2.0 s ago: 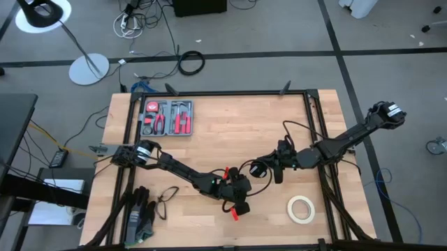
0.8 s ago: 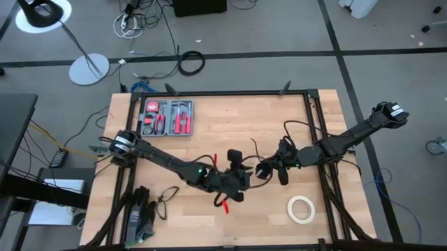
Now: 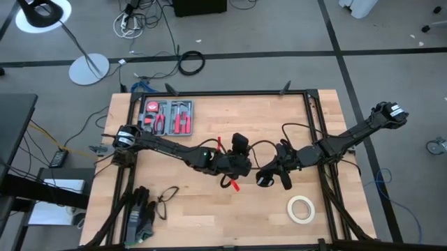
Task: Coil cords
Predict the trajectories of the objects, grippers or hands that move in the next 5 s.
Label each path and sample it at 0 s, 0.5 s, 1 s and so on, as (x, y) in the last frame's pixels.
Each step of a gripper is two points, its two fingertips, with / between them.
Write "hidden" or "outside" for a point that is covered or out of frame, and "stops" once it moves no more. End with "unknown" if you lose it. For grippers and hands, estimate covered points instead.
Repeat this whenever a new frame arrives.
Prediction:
black power adapter with cord: (264, 178) (263, 175) (263, 176) (262, 176) (260, 171) (257, 163) (254, 155) (253, 152) (256, 152) (255, 147) (255, 152)
robot's left gripper: (250, 149)/(248, 154) (250, 145)/(249, 150) (252, 141)/(251, 146) (252, 143)/(252, 144) (244, 153)/(244, 153) (244, 163)/(244, 163) (250, 160)/(250, 160) (244, 163)/(244, 163) (244, 164)/(244, 164) (252, 159)/(252, 159) (254, 157)/(254, 157)
robot's right gripper: (261, 169)/(261, 169) (261, 166)/(261, 166) (261, 168)/(261, 168) (260, 168)/(260, 168) (259, 164)/(259, 164) (257, 156)/(257, 156) (253, 144)/(253, 144) (254, 140)/(254, 140) (256, 141)/(256, 141) (257, 134)/(257, 134) (253, 138)/(253, 138)

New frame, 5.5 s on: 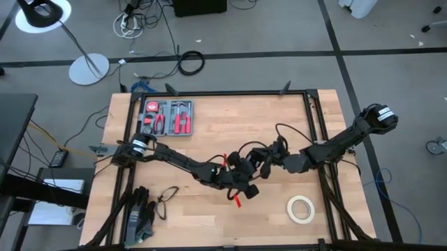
black power adapter with cord: (256, 158) (256, 161) (257, 164) (258, 166) (257, 168) (255, 170) (253, 172) (251, 173) (248, 173) stops
robot's left gripper: (257, 167)/(257, 167) (261, 171)/(261, 171) (262, 171)/(262, 171) (260, 172)/(260, 172) (262, 174)/(263, 176) (262, 174)/(263, 177) (260, 179)/(261, 181) (258, 177)/(259, 180) (256, 180)/(257, 182) (249, 176)/(250, 179) (249, 175)/(250, 178)
robot's right gripper: (254, 149)/(254, 149) (257, 156)/(257, 156) (259, 157)/(259, 157) (259, 160)/(259, 160) (258, 163)/(258, 163) (259, 165)/(259, 165) (260, 168)/(260, 168) (259, 173)/(259, 173) (260, 177)/(260, 174) (261, 179)/(261, 176) (261, 181)/(261, 178)

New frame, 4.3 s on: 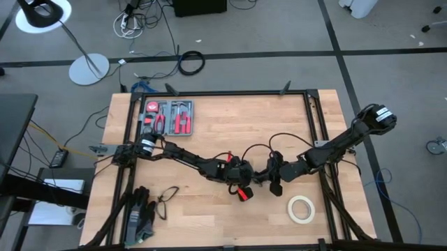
black power adapter with cord: (247, 173) (247, 172) (248, 172) (256, 170) (259, 170) stops
robot's left gripper: (250, 176)/(251, 179) (249, 176)/(250, 178) (249, 175)/(250, 177) (246, 175)/(247, 178) (242, 171)/(242, 174) (255, 187)/(255, 191) (252, 222)/(250, 226) (238, 212)/(236, 215) (209, 186)/(207, 188) (196, 181)/(194, 184) (196, 177)/(194, 179)
robot's right gripper: (261, 178)/(261, 175) (261, 180)/(261, 177) (261, 180)/(261, 176) (264, 180)/(264, 176) (271, 179)/(271, 175) (294, 185)/(291, 181) (324, 197)/(319, 194) (322, 194)/(318, 192) (320, 195)/(315, 192) (317, 193)/(312, 190) (317, 192)/(312, 189)

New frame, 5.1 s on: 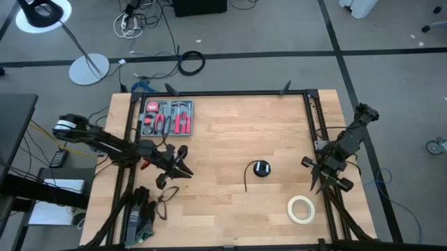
robot's left gripper: (195, 175)/(193, 178) (182, 173)/(181, 176) (174, 172)/(173, 174) (165, 167)/(162, 169) stops
robot's right gripper: (316, 193)/(312, 190) (308, 197)/(304, 194) (307, 197)/(303, 194) (302, 196)/(298, 193) stops

